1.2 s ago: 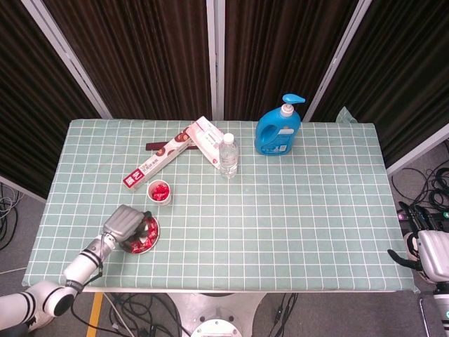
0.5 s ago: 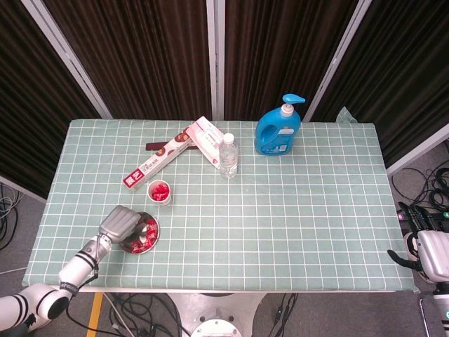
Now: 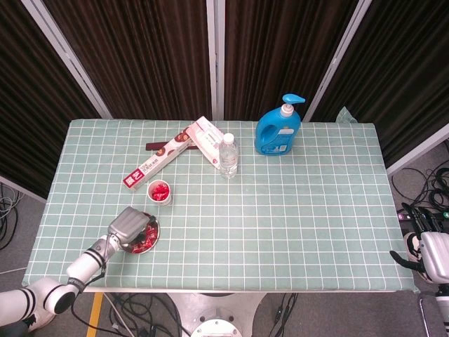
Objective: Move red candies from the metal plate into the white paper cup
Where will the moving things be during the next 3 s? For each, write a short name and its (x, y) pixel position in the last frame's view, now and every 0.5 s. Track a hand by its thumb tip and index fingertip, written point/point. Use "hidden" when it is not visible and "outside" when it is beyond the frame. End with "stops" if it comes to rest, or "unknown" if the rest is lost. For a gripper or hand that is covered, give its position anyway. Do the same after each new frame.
red wrapped candy: (151, 225) (148, 229) (146, 229) (146, 213) (153, 192) (157, 191) (160, 190)
left robot hand: (143, 238)/(152, 224) (142, 235)/(150, 225) (142, 234)/(148, 225) (142, 218)/(147, 209) (149, 197)/(154, 187) (149, 196)/(154, 184) (137, 192)/(142, 175)

